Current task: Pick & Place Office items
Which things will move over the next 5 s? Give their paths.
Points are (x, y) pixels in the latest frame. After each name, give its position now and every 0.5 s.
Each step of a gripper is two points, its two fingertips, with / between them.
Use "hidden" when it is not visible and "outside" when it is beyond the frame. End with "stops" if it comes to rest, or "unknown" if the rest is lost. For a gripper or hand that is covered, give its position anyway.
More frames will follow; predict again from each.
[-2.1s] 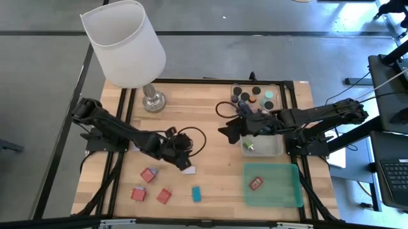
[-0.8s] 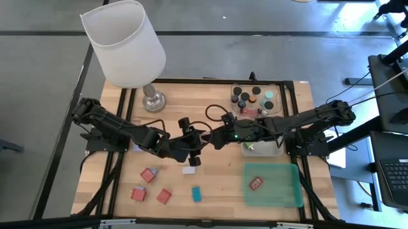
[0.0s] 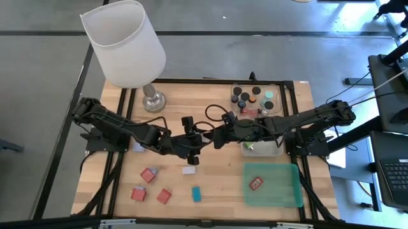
robot's left gripper: (207, 131)/(209, 140) (208, 131)/(209, 140) (207, 131)/(208, 140) (207, 133)/(208, 144) (205, 130)/(206, 141) (204, 127)/(206, 138) (204, 123)/(207, 133) (202, 124)/(206, 134) (204, 131)/(206, 142) (179, 156)/(177, 166) (155, 174)/(147, 182)
robot's right gripper: (204, 135)/(206, 133) (202, 138)/(207, 135) (204, 137)/(206, 136) (204, 139)/(207, 137) (223, 129)/(226, 127) (257, 129)/(261, 127) (260, 142)/(265, 140) (262, 147)/(267, 146) (260, 147)/(266, 146) (258, 151)/(268, 148) (257, 151)/(269, 148)

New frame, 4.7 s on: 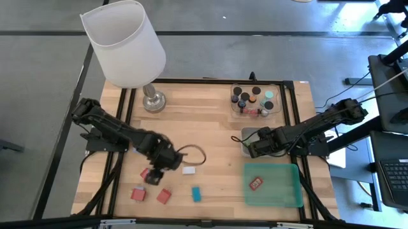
robot's left gripper: (165, 166)/(161, 176) (152, 177)/(143, 185) (153, 175)/(146, 183) (156, 169)/(152, 182) (153, 174)/(147, 186) (152, 175)/(145, 186) (154, 175)/(147, 186) (151, 180)/(145, 192) (143, 175)/(135, 185) (149, 171)/(142, 181) (151, 172)/(143, 182)
robot's right gripper: (258, 151)/(269, 148) (257, 151)/(268, 148) (249, 149)/(260, 146) (247, 145)/(258, 143) (246, 145)/(256, 143) (245, 145)/(255, 143) (244, 145)/(255, 143) (241, 143)/(251, 141) (235, 142)/(245, 141) (235, 143)/(245, 141) (241, 144)/(251, 142)

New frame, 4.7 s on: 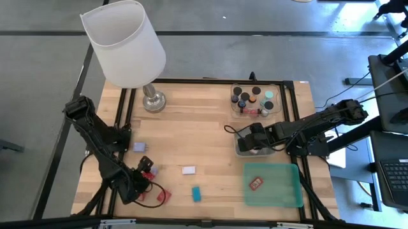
red charger plug: (148, 175) (148, 175) (148, 175) (152, 176) (156, 177) (157, 174) (159, 171) (166, 150) (184, 123) (197, 118) (210, 121)
lavender charger plug: (152, 172) (152, 172) (152, 172) hidden hidden hidden hidden (143, 170) stops
robot's left gripper: (150, 173)/(143, 183) (151, 173)/(143, 183) (153, 175)/(145, 185) (154, 174)/(147, 184) (157, 174)/(152, 185) (158, 170)/(155, 182) (160, 168)/(158, 177) (165, 148)/(165, 157) (182, 113)/(186, 123) (197, 114)/(201, 124) (201, 114)/(204, 125)
robot's right gripper: (242, 145)/(253, 144) (234, 139)/(244, 136) (225, 126)/(234, 121) (224, 126)/(233, 120) (224, 126)/(233, 120) (224, 129)/(232, 122) (224, 129)/(232, 122) (221, 120)/(229, 115) (206, 114)/(212, 110) (195, 120)/(202, 116) (196, 121)/(202, 118)

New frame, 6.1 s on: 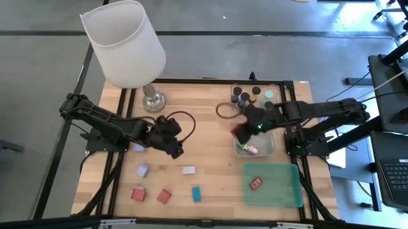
red charger plug: (237, 130) hidden hidden hidden (258, 145) (259, 142) stops
lavender charger plug: (143, 170) (143, 170) (143, 170) (143, 170) (143, 170) hidden hidden hidden (163, 142) (168, 127) (171, 118)
robot's left gripper: (178, 129)/(185, 140) (173, 128)/(180, 139) (166, 133)/(171, 145) (158, 145)/(162, 157) (140, 155)/(148, 165) (138, 167)/(148, 174) (139, 168)/(149, 172) (141, 168)/(148, 171) (164, 145)/(168, 149) (170, 123)/(174, 132) (167, 110)/(170, 123)
robot's right gripper: (233, 132)/(237, 129) (253, 143)/(257, 141) (259, 144)/(264, 142) (256, 145)/(264, 142) (249, 141)/(261, 137) (242, 136)/(255, 131) (242, 136)/(254, 131) (241, 137)/(254, 131) (229, 136)/(240, 132) (205, 123)/(208, 119) (214, 110)/(208, 106)

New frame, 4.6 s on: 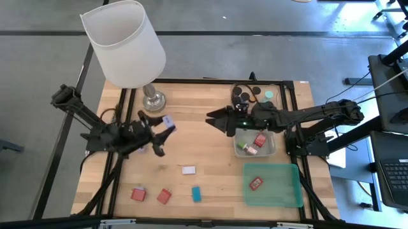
lavender charger plug: (169, 123) (172, 117) (185, 123) (192, 126) (194, 126) (204, 121) (217, 114) (229, 107) hidden hidden hidden
robot's left gripper: (170, 117)/(175, 126) (171, 110)/(174, 124) (189, 116)/(191, 131) (192, 118)/(192, 133) (195, 119)/(195, 134) (194, 119)/(194, 137) (198, 107)/(198, 126) (210, 110)/(212, 127) (208, 108)/(213, 123) stops
robot's right gripper: (205, 120)/(207, 115) (218, 107)/(210, 103) (207, 122)/(194, 118) (201, 129)/(189, 125) (198, 130)/(189, 126) (195, 128)/(191, 126) (202, 117)/(198, 115) (226, 112)/(226, 108) (254, 130)/(258, 128) (257, 146)/(262, 144) (253, 146)/(258, 144)

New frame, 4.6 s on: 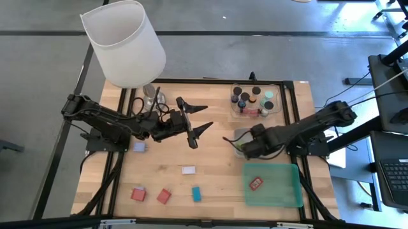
lavender charger plug: (139, 147) (139, 147) (139, 147) (139, 147) (139, 147) hidden hidden hidden hidden (181, 141) (193, 122)
robot's left gripper: (208, 107)/(213, 122) (208, 107)/(213, 122) (208, 107)/(213, 122) (201, 133)/(204, 144) (153, 147)/(152, 159) (150, 138)/(149, 150) (140, 139)/(141, 150) (142, 141)/(143, 152) (140, 144)/(142, 152) (172, 141)/(175, 150) (198, 113)/(201, 124)
robot's right gripper: (257, 146)/(262, 144) (252, 146)/(257, 144) (247, 147)/(255, 144) (243, 145)/(253, 139) (236, 136)/(247, 130) (236, 134)/(246, 128) (235, 131)/(245, 125) (231, 130)/(241, 124) (231, 130)/(241, 124) (220, 133)/(229, 127) (198, 136)/(201, 129)

